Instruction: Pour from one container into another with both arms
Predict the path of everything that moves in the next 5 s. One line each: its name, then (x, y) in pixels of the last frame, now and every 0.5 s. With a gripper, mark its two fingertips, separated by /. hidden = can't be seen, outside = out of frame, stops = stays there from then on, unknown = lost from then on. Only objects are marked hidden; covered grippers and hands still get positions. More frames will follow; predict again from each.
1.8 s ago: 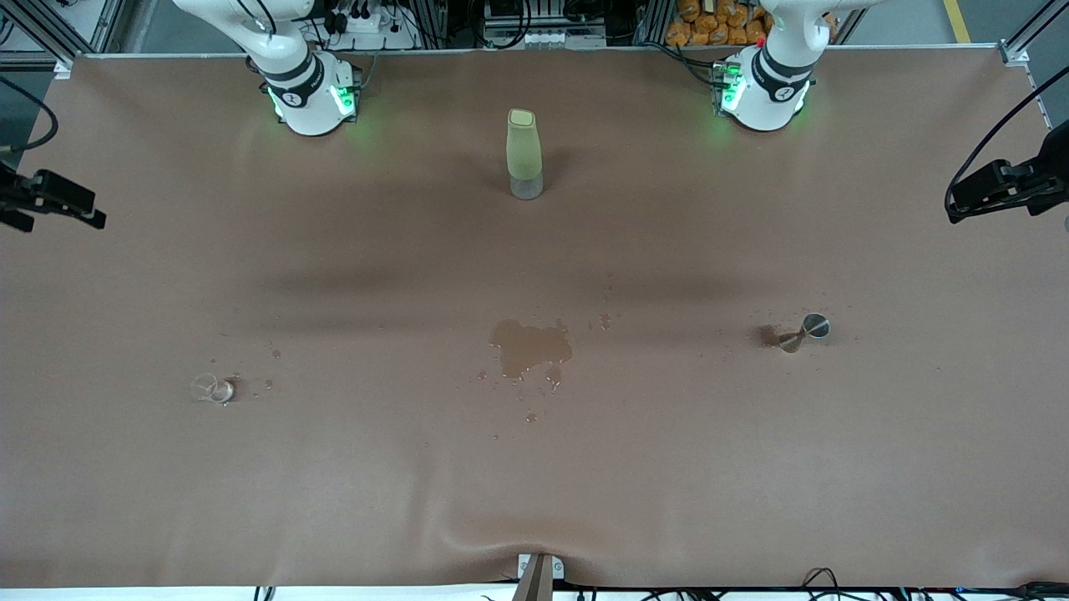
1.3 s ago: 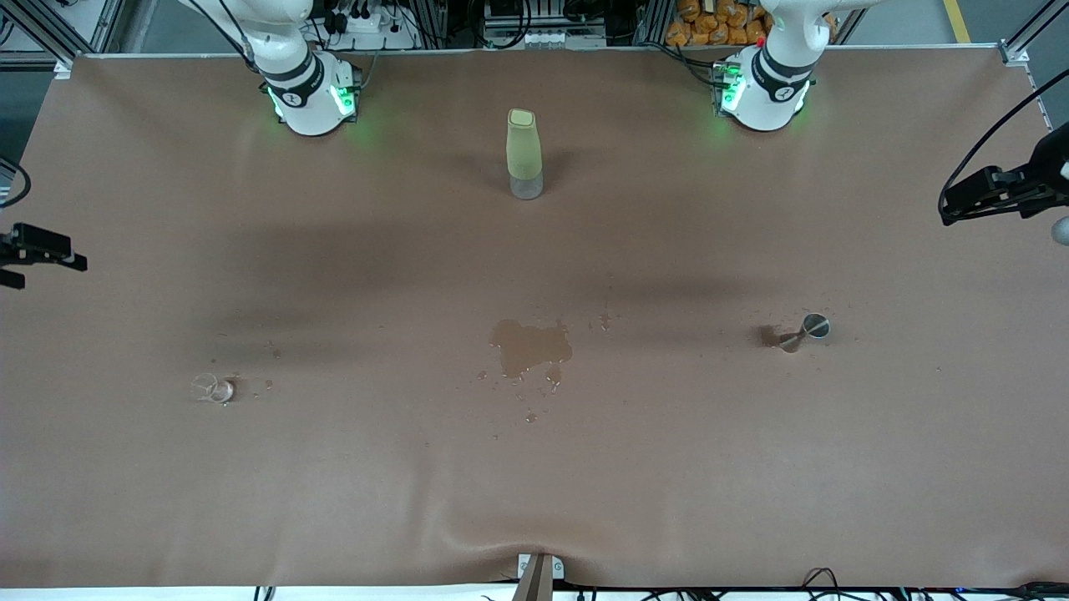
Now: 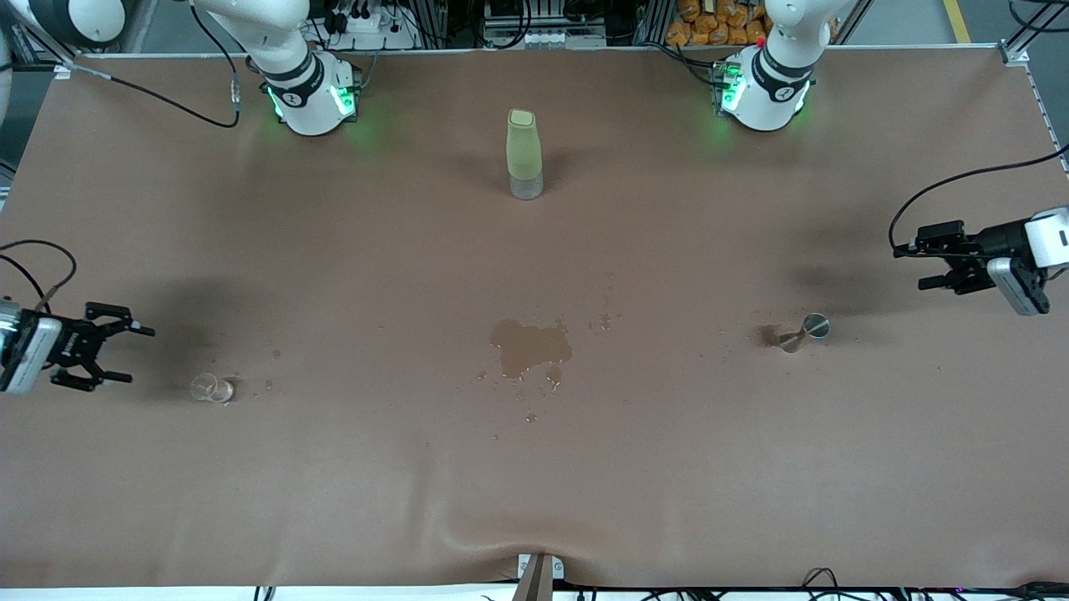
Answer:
small clear glass cup: (214, 389) (214, 389) (214, 389) (214, 389) (215, 389) (216, 389) (218, 391) (221, 392) (254, 402) (287, 411) (351, 407)
metal double-cone jigger: (805, 332) (805, 332) (805, 332) (805, 332) (805, 332) (805, 332) (804, 332) (793, 335) (750, 341) (708, 347) (666, 356)
robot's left gripper: (895, 256)/(918, 285) (863, 275)/(873, 316) (837, 296)/(845, 338) (816, 309)/(825, 343) (809, 320)/(819, 349) (797, 326)/(806, 351) (794, 332)/(799, 348) (786, 334)/(789, 343) (755, 343)/(757, 353) (696, 344)/(697, 354) (639, 356)/(640, 368)
robot's right gripper: (131, 377)/(153, 335) (173, 395)/(191, 351) (178, 408)/(202, 367) (194, 417)/(220, 377) (207, 424)/(233, 384) (216, 423)/(242, 383) (233, 413)/(245, 394) (240, 407)/(244, 400) (258, 411)/(262, 403) (321, 422)/(323, 414) (398, 424)/(399, 414)

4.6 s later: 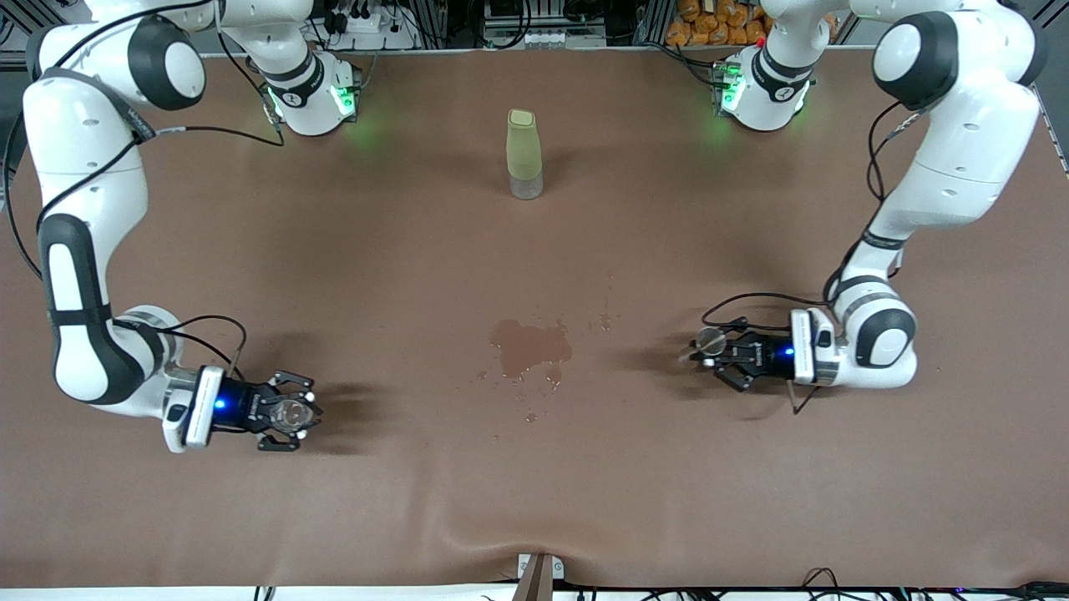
small clear glass cup: (291, 412) (358, 406) (426, 401) (478, 380) (524, 355) (570, 329) (573, 321) stops
metal double-cone jigger: (703, 347) (662, 357) (621, 366) (596, 371) (576, 375) (557, 378) (554, 380) (557, 379) (564, 373) stops
robot's left gripper: (690, 345)/(690, 356) (635, 357)/(635, 368) (605, 365)/(605, 376) (571, 373)/(572, 385) (553, 378)/(555, 389) (545, 381)/(547, 392) (543, 383)/(546, 394) (548, 386)/(551, 397) (553, 380)/(556, 391) (554, 375)/(556, 386) (559, 373)/(562, 383)
robot's right gripper: (328, 424)/(330, 415) (407, 422)/(408, 412) (472, 410)/(473, 399) (559, 383)/(562, 372) (588, 362)/(591, 352) (622, 328)/(626, 319) (615, 324)/(619, 317) (622, 306)/(625, 300) stops

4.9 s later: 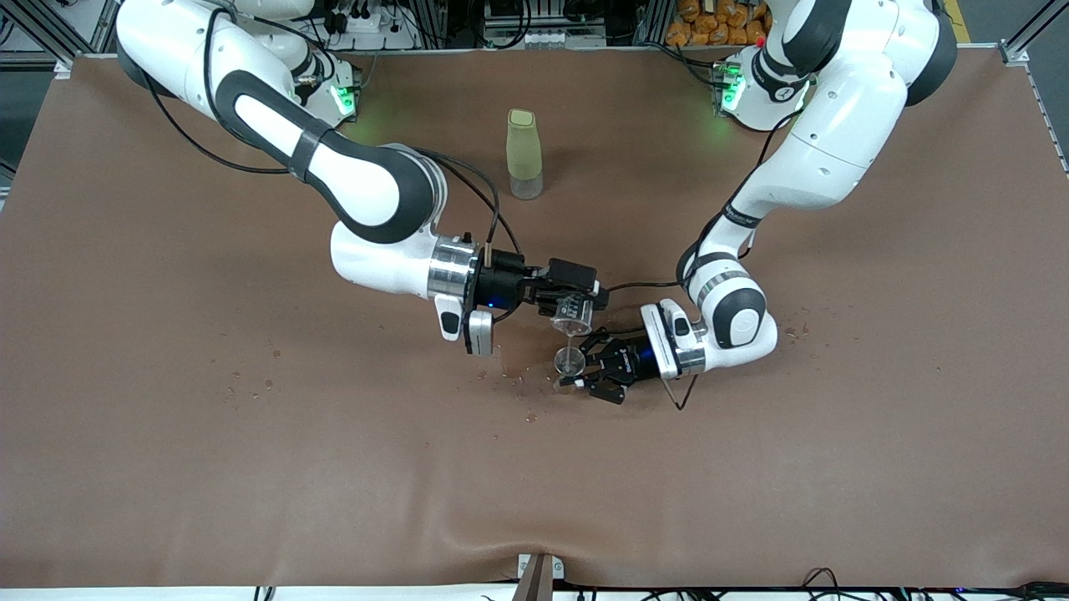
small clear glass cup: (573, 314) (572, 316) (570, 318) (569, 320) (569, 323) (571, 326) (566, 334) (543, 359) (497, 388) (428, 402) (340, 395)
metal double-cone jigger: (568, 367) (569, 368) (570, 369) (570, 368) (567, 366) (566, 365) (566, 365) (583, 371) (645, 374) (719, 364) (768, 349)
robot's left gripper: (556, 371)/(559, 382) (561, 373)/(563, 384) (560, 373)/(562, 384) (559, 372)/(562, 383) (555, 369)/(557, 380) (554, 368)/(556, 380) (552, 368)/(555, 379) (566, 375)/(569, 386) (632, 377)/(634, 389) (708, 363)/(709, 374) (758, 347)/(758, 357)
robot's right gripper: (619, 304)/(622, 300) (618, 304)/(620, 301) (617, 304)/(619, 301) (616, 304)/(618, 302) (617, 308)/(619, 307) (622, 309)/(623, 308) (618, 315)/(618, 314) (588, 353)/(590, 349) (545, 386)/(549, 379) (459, 406)/(462, 399) (369, 393)/(370, 385)

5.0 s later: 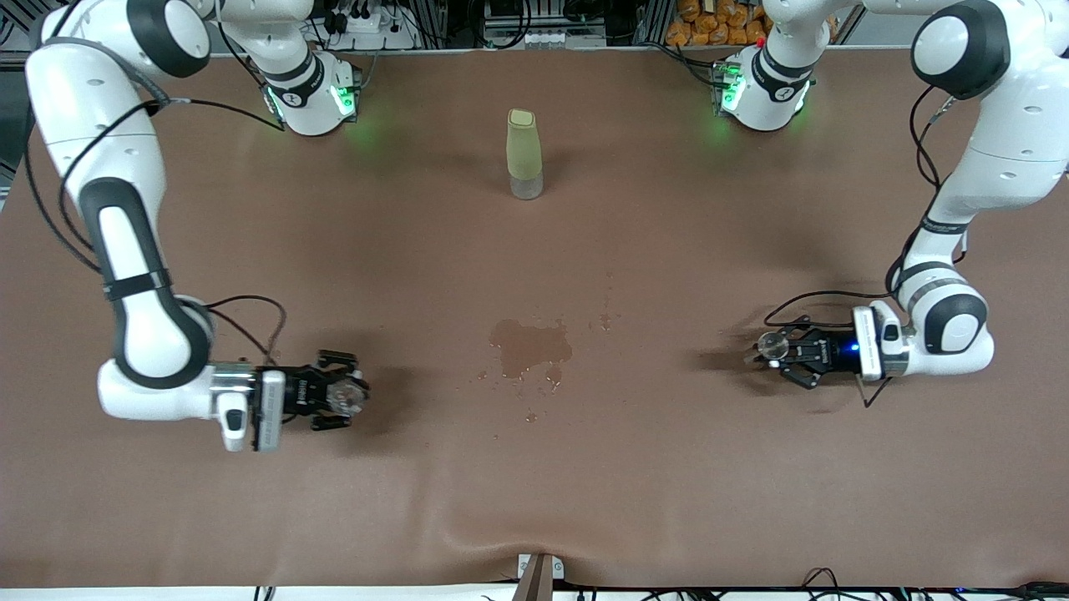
small clear glass cup: (346, 396) (276, 384) (239, 370) (233, 365) (226, 363) stops
metal double-cone jigger: (765, 351) (804, 334) (812, 324) stops
robot's left gripper: (754, 349)/(755, 359) (791, 330)/(792, 340) (798, 318)/(799, 328) (801, 320)/(802, 330) (803, 322)/(804, 332) (804, 313)/(807, 341) (836, 307)/(837, 351) (869, 315)/(868, 359) (894, 318)/(898, 362) (905, 304)/(935, 338) (882, 292)/(937, 307)
robot's right gripper: (376, 395)/(377, 387) (305, 381)/(306, 373) (266, 373)/(267, 365) (263, 370)/(264, 362) (252, 369)/(253, 362) (248, 369)/(249, 361) (240, 386)/(246, 348) (232, 385)/(237, 341) (213, 384)/(217, 338) (216, 393)/(224, 346) (186, 374)/(207, 327)

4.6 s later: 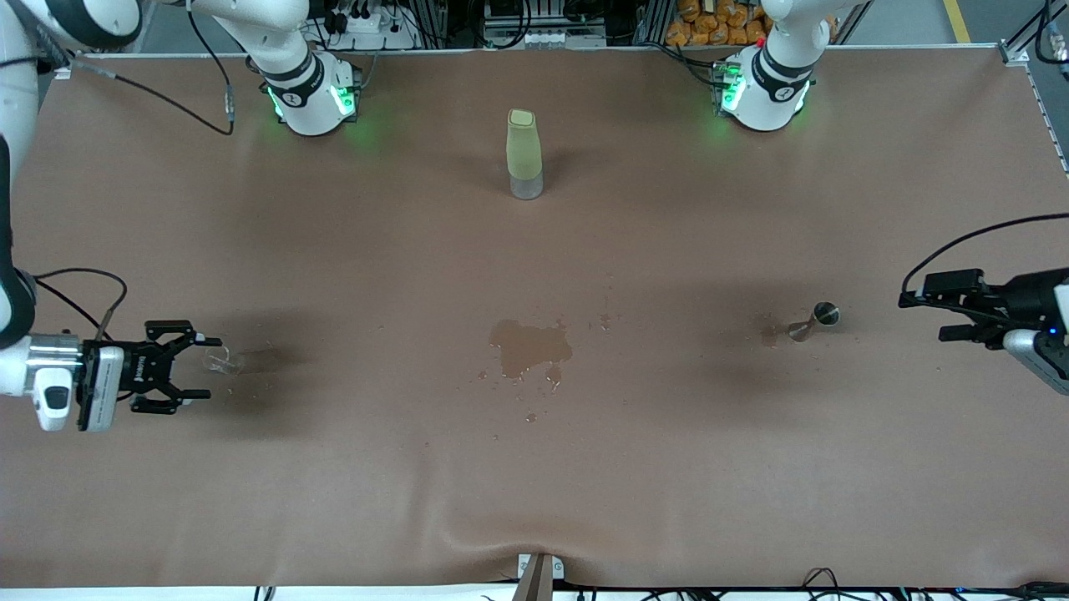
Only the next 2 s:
robot's left gripper: (900, 303)/(939, 333) (877, 287)/(937, 297) (858, 259)/(924, 252) (876, 224)/(944, 214) (931, 211)/(1001, 202)
robot's right gripper: (208, 391)/(219, 344) (180, 365)/(205, 319) (144, 329)/(185, 289) (101, 275)/(158, 254) (70, 251)/(132, 242)

